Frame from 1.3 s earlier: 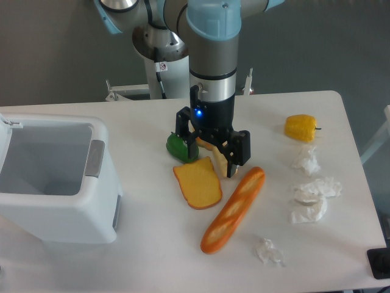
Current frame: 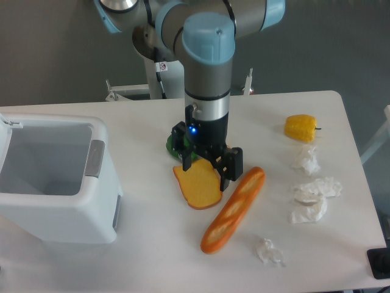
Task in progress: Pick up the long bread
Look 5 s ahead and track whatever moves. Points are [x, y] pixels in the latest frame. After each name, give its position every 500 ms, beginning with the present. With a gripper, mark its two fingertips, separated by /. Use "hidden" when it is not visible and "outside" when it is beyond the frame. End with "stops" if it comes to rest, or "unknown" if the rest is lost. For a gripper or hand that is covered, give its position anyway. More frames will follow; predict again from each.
gripper: [223, 187]/[188, 169] [224, 215]/[192, 195] [246, 211]/[211, 196] [288, 183]/[252, 174] [292, 183]/[260, 169] [288, 185]/[260, 167] [280, 184]/[255, 164] [274, 181]/[250, 162] [273, 183]/[249, 163] [271, 184]/[249, 165] [269, 182]/[252, 167]

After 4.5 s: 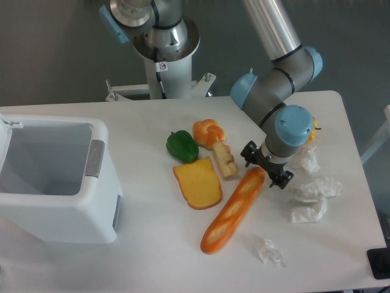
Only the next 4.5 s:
long baguette bread: [233, 210] [233, 210] [234, 212] [235, 214] [246, 216] [243, 211] [228, 203] [205, 202] [183, 204] [175, 204]
gripper: [271, 184]/[249, 165] [269, 182]/[252, 167] [263, 177]/[259, 174] [265, 176]/[265, 176] [275, 175]/[275, 175] [272, 166]/[272, 166] [260, 154]/[260, 154] [238, 148]/[238, 148] [220, 151]/[220, 151] [215, 151]/[215, 151]

